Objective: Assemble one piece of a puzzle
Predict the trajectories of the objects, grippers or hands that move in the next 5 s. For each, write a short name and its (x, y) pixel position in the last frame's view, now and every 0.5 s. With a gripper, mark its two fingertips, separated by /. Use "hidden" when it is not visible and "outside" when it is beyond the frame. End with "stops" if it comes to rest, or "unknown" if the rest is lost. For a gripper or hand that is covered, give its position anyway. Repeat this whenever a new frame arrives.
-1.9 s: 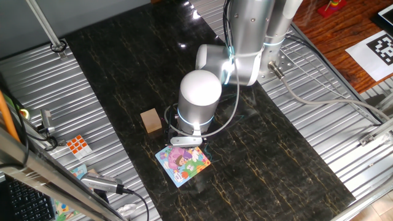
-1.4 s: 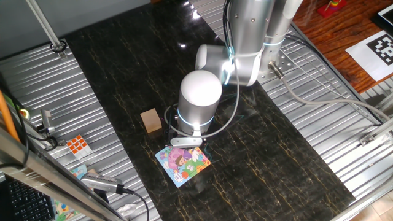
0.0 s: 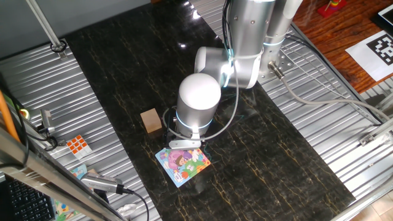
gripper: (186, 150)/(186, 150) (188, 146)/(188, 146) (190, 143)/(190, 143) (192, 142)/(192, 142) stops

